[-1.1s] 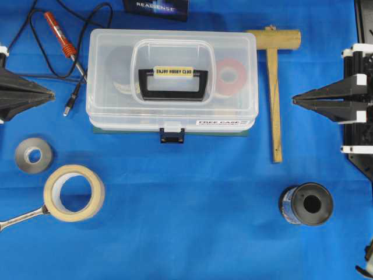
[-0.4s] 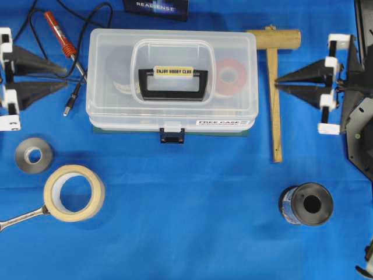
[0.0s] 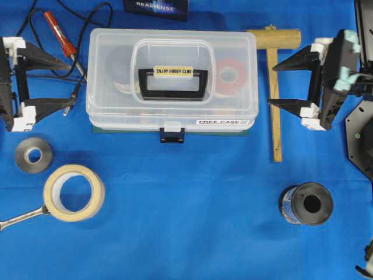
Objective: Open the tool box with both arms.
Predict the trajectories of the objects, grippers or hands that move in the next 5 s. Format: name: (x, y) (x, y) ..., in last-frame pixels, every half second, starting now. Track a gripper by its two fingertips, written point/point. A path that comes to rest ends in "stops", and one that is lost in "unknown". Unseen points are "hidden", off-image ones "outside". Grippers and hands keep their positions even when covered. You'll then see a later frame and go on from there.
clear plastic toolbox lid: (172, 77) (172, 77) (172, 77) (172, 75) (171, 68) (171, 57) (171, 41) (171, 29) (171, 16) (173, 12) (173, 10)
robot's left gripper: (70, 64)/(77, 104) (80, 65)/(88, 104) (84, 66)/(93, 104) (84, 63)/(92, 102) (76, 44)/(87, 83) (71, 25)/(85, 64) (62, 2)/(82, 41) outside/(78, 24) outside/(81, 9) outside outside
robot's right gripper: (269, 104)/(277, 66) (262, 104)/(270, 67) (253, 104)/(262, 67) (252, 102)/(261, 64) (256, 91)/(265, 51) (256, 75)/(269, 36) (258, 49)/(275, 11) (258, 31)/outside (261, 18)/outside (265, 3)/outside outside

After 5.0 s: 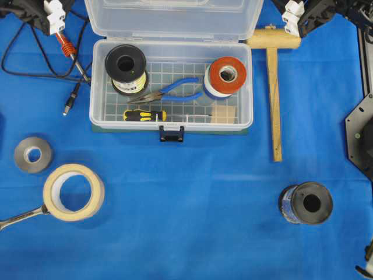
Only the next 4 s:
robot's left gripper: outside outside outside (56, 4)/(77, 40) (70, 71)/(73, 115) (67, 84)/(67, 128) (44, 86)/(43, 131) stops
robot's right gripper: outside outside (289, 0)/outside (269, 40)/(289, 6) (256, 126)/(258, 83) (263, 135)/(264, 93) (296, 138)/(296, 96) (299, 139)/(299, 99) (298, 139)/(299, 99)

